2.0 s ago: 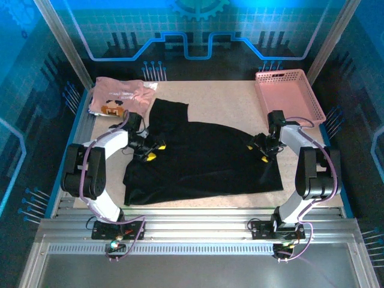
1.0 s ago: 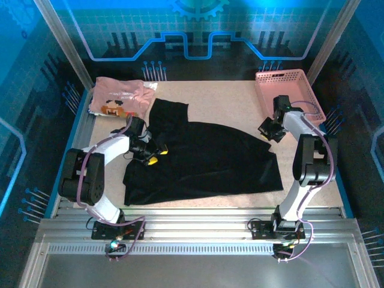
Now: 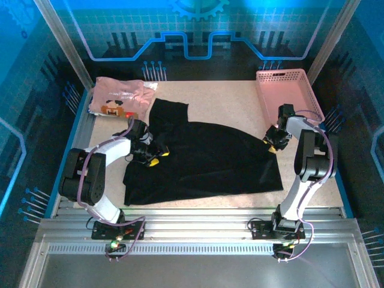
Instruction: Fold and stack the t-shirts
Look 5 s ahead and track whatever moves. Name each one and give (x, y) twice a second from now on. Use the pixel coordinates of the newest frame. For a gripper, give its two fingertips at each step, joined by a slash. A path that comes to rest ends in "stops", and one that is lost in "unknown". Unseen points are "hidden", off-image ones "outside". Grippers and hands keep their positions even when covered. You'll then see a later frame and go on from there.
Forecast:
pink plastic basket: (289, 98) (289, 98) (288, 98) (286, 98) (284, 99) stops
robot's left gripper: (158, 161)/(167, 154) (158, 163)/(167, 156) (160, 155)/(169, 148) (159, 101)/(170, 94) (152, 104)/(164, 101) (152, 102)/(164, 98) (155, 100)/(165, 95) (154, 104)/(159, 101) (156, 105)/(156, 105) (153, 88)/(153, 88) (154, 85)/(154, 85)
robot's right gripper: (266, 142)/(271, 147) (270, 139)/(270, 139) (269, 124)/(269, 124) (264, 123)/(265, 123) (258, 117)/(259, 117) (256, 119)/(256, 119) (254, 114)/(255, 114) (258, 104)/(258, 104) (260, 107)/(260, 107) (264, 106)/(264, 107) (267, 104)/(267, 104)

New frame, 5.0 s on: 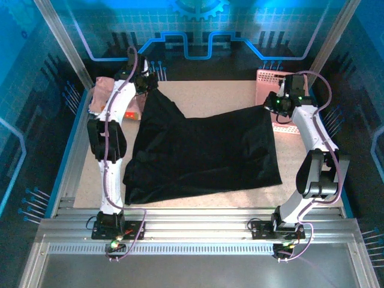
black t-shirt: (199, 150) (197, 152) (198, 159) (199, 166) (200, 169) stops
robot's left gripper: (154, 86)/(154, 86) (148, 96)/(148, 96) (137, 131)/(137, 130) (131, 153)/(131, 153) (133, 171)/(133, 171) (135, 186)/(135, 185) (135, 196)/(142, 190) (138, 170)/(152, 160) (147, 171)/(159, 166) (159, 169)/(167, 166) (166, 176)/(166, 176)
robot's right gripper: (267, 104)/(267, 104) (270, 116)/(270, 117) (274, 127)/(274, 127) (278, 145)/(278, 146) (278, 148)/(279, 148) (279, 150)/(279, 151) (274, 153)/(283, 160) (247, 140)/(260, 148) (219, 151)/(233, 154) stops

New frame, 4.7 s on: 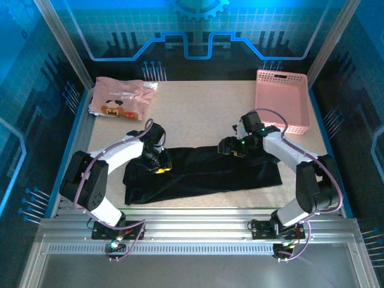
black t-shirt: (200, 170) (200, 170) (200, 170) (200, 170) (200, 171) (200, 171) (200, 172) (200, 169) (201, 157) (202, 145) (202, 139)
robot's left gripper: (164, 171)/(168, 169) (160, 178)/(167, 176) (158, 173)/(166, 171) (162, 170)/(164, 169) (166, 176)/(166, 176) (173, 186)/(184, 186) (170, 167)/(183, 163) (156, 174)/(162, 172) (164, 135)/(170, 133) (180, 109)/(186, 106) (192, 97)/(197, 89)
robot's right gripper: (220, 151)/(234, 154) (222, 151)/(236, 154) (222, 151)/(236, 154) (223, 151)/(237, 154) (224, 150)/(238, 153) (224, 150)/(238, 153) (224, 150)/(238, 154) (241, 156)/(249, 158) (245, 167)/(257, 169) (221, 180)/(234, 180) (192, 182)/(205, 182)

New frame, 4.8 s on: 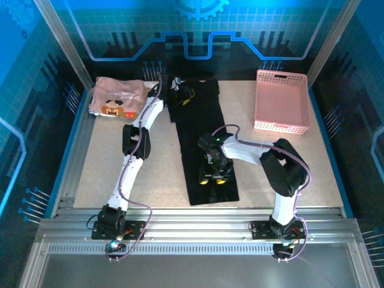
black t-shirt: (203, 139) (201, 140) (200, 140) (199, 141) (199, 141) (199, 142) (198, 145) (197, 140) (197, 128) (197, 126) (197, 124)
robot's left gripper: (188, 100)/(193, 96) (191, 96)/(197, 83) (162, 106)/(172, 97) (162, 190)/(172, 184) (170, 198)/(178, 193) (177, 199)/(177, 199) (175, 202)/(175, 202) (173, 187)/(173, 187) (173, 130)/(173, 130) (176, 115)/(177, 114) (153, 97)/(164, 85)
robot's right gripper: (205, 183)/(217, 183) (190, 179)/(204, 179) (220, 194)/(235, 197) (211, 193)/(223, 196) (211, 194)/(222, 197) (219, 197)/(219, 197) (218, 201)/(218, 201) (224, 189)/(224, 189) (221, 139)/(222, 139) (217, 123)/(220, 124) (228, 98)/(238, 106)

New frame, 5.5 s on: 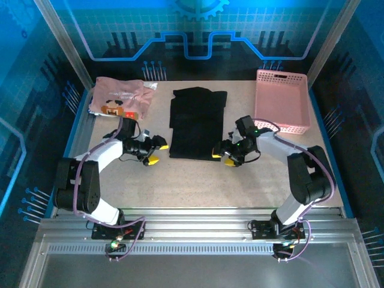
black t-shirt: (197, 124) (194, 130) (191, 137) (191, 155) (189, 150) (189, 148) (190, 146) (190, 146) (191, 146) (191, 137) (175, 111)
robot's left gripper: (159, 158)/(168, 147) (172, 156)/(178, 147) (174, 153)/(174, 153) (167, 179)/(168, 179) (170, 138)/(170, 138) (166, 118)/(173, 108) (143, 129)/(158, 122) (155, 152)/(172, 147) (156, 152)/(172, 151) (177, 143)/(177, 143) (161, 100)/(161, 100)
robot's right gripper: (214, 155)/(224, 162) (210, 157)/(217, 161) (214, 163)/(214, 163) (215, 186)/(216, 186) (214, 143)/(215, 144) (215, 116)/(225, 122) (218, 137)/(237, 139) (211, 156)/(229, 158) (210, 155)/(228, 157) (209, 150)/(227, 153) (207, 142)/(224, 145)

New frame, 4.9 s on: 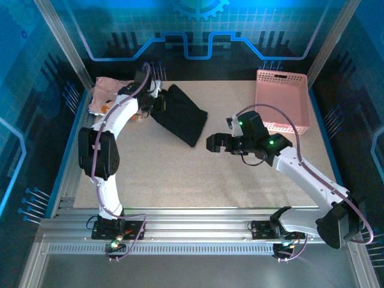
black t-shirt: (179, 115) (160, 95) (151, 82) (146, 85) (149, 82) (157, 76) (155, 71) (142, 98) (133, 97) (123, 94) (124, 95)
robot's left gripper: (162, 108)/(162, 108) (155, 84)/(155, 84) (142, 73)/(143, 73) (141, 71)/(141, 71) (134, 82)/(134, 82) (150, 68)/(150, 68) (146, 63)/(146, 63) (127, 94)/(128, 93) (113, 90)/(113, 90) (97, 92)/(97, 92) (97, 100)/(101, 95)
robot's right gripper: (208, 144)/(225, 146) (202, 134)/(220, 135) (202, 135)/(219, 137) (201, 136)/(219, 138) (204, 134)/(221, 137) (208, 135)/(225, 138) (211, 134)/(228, 138) (210, 132)/(227, 138) (207, 133)/(224, 139) (201, 127)/(218, 133) (199, 124)/(216, 130)

